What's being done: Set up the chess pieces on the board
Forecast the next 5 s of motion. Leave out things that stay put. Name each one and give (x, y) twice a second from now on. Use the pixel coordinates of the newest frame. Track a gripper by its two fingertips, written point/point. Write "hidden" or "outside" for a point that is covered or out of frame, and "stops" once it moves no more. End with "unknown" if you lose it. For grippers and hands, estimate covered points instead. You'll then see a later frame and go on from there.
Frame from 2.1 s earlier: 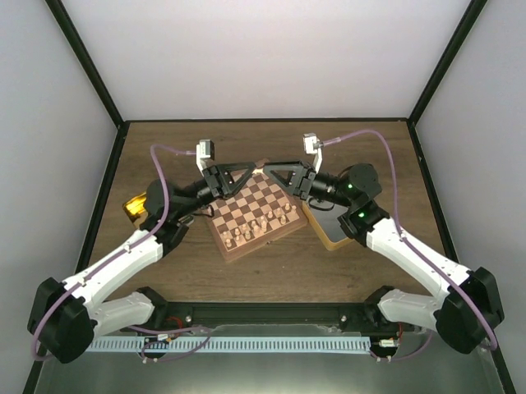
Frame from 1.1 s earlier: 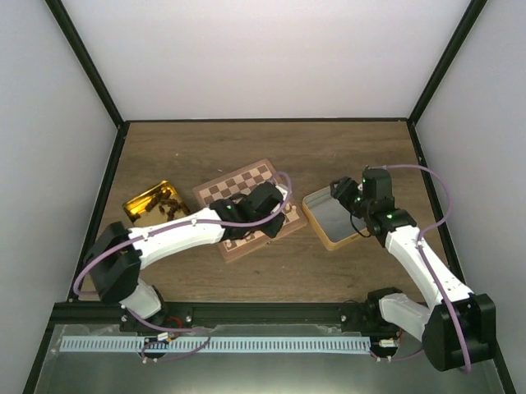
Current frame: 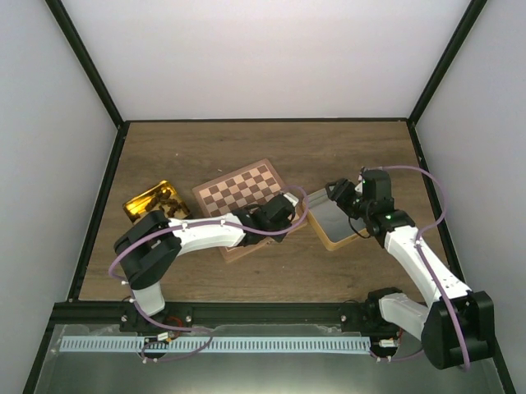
robot's left gripper: (280, 218)/(282, 219) (276, 216)/(279, 219) (274, 214)/(282, 219) (259, 207)/(272, 214) (257, 218)/(266, 224) (257, 220)/(263, 224) (262, 222)/(263, 223) (265, 221)/(266, 221) (263, 217)/(270, 221) (250, 189)/(265, 196) (228, 187)/(246, 193)
robot's right gripper: (327, 185)/(338, 196) (326, 186)/(337, 196) (325, 186)/(336, 196) (324, 186)/(335, 197) (324, 186)/(335, 197) (324, 186)/(334, 197) (324, 186)/(334, 197) (324, 186)/(334, 197) (324, 187)/(334, 197) (341, 207)/(355, 218) (355, 223)/(371, 234)

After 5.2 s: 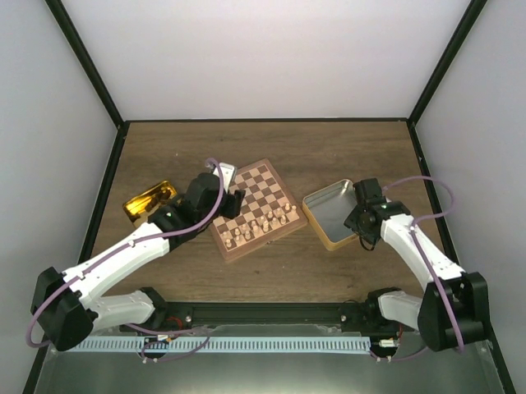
empty yellow tin with silver interior: (334, 214) (334, 211) (336, 204) (336, 203) (340, 205) (347, 209) stops
robot's left gripper: (227, 186)/(244, 192) (228, 187)/(245, 193) (226, 186)/(244, 192) (224, 185)/(243, 191) (222, 185)/(241, 191) (218, 184)/(238, 188) (217, 183)/(236, 187) (218, 186)/(238, 190) (217, 185)/(237, 190) (213, 180)/(234, 184) (210, 183)/(231, 185)
robot's right gripper: (353, 222)/(367, 232) (361, 224)/(365, 227) (372, 201)/(376, 203) (366, 184)/(376, 188) (345, 209)/(357, 214) (365, 203)/(378, 209) (363, 205)/(373, 209) (339, 212)/(351, 216) (327, 212)/(341, 217) (343, 182)/(366, 186) (347, 178)/(366, 177)

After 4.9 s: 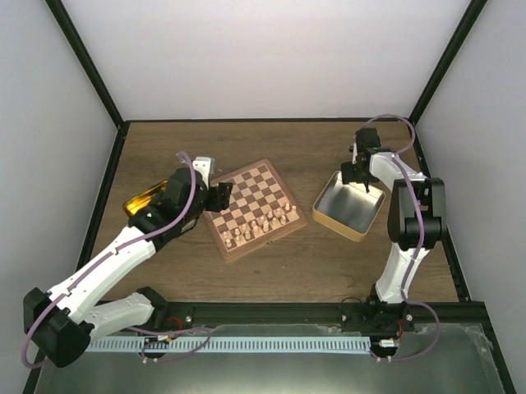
empty yellow tin with silver interior: (348, 206) (346, 203) (343, 200) (343, 201) (343, 200) (343, 200) (344, 198) stops
robot's left gripper: (210, 182)/(231, 185) (210, 180)/(231, 183) (207, 178)/(228, 181) (206, 178)/(228, 181) (208, 173)/(230, 175) (212, 151)/(234, 152) (204, 139)/(226, 140) (202, 139)/(224, 138) (205, 138)/(227, 138) stops
robot's right gripper: (346, 178)/(365, 177) (354, 179)/(364, 180) (367, 188)/(373, 191) (370, 202)/(374, 207) (365, 206)/(371, 220) (363, 178)/(386, 191) (349, 183)/(374, 184) (345, 177)/(369, 177) (343, 174)/(370, 171) (355, 176)/(366, 176) (367, 187)/(375, 188)

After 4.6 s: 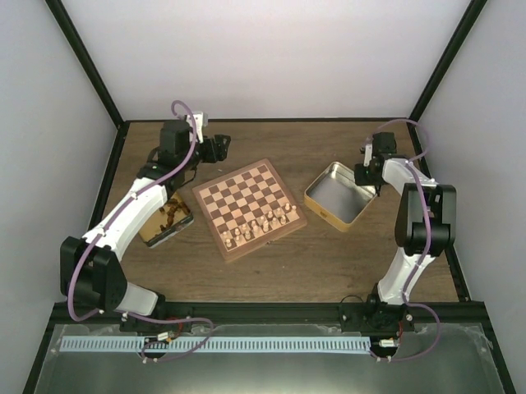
empty yellow tin with silver interior: (340, 196) (345, 195) (358, 195) (358, 195) (358, 195) (358, 195) (358, 195) (357, 196) (353, 200) stops
robot's left gripper: (207, 137)/(229, 137) (209, 138)/(230, 139) (212, 140)/(232, 140) (208, 140)/(229, 140) (202, 153)/(223, 152) (194, 155)/(216, 153) stops
robot's right gripper: (358, 178)/(368, 178) (371, 193)/(378, 195) (373, 219)/(378, 223) (371, 201)/(384, 212) (360, 182)/(377, 193) (340, 182)/(356, 193) (334, 183)/(350, 193) (331, 187)/(346, 197) (323, 199)/(338, 208) (322, 202)/(337, 210) (332, 178)/(351, 185)

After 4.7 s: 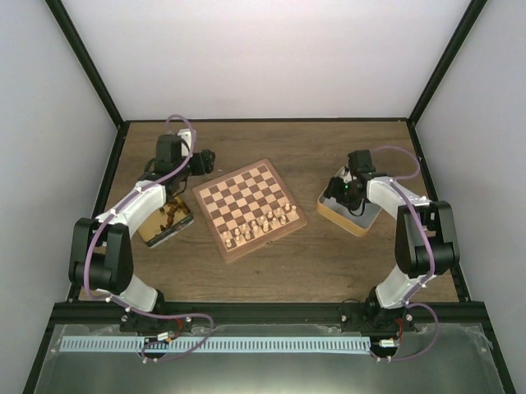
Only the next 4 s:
robot's left gripper: (193, 155)/(213, 154) (193, 152)/(213, 150) (193, 151)/(214, 149) (193, 151)/(213, 150) (193, 154)/(213, 152) (193, 154)/(213, 152) (193, 153)/(213, 152) (161, 147)/(191, 142) (124, 189)/(156, 183)
robot's right gripper: (324, 193)/(340, 201) (343, 172)/(368, 180) (323, 161)/(342, 162) (294, 192)/(299, 192) (290, 205)/(294, 205) (289, 209)/(292, 209) (288, 208)/(297, 208) (302, 173)/(320, 175) (342, 176)/(374, 185)

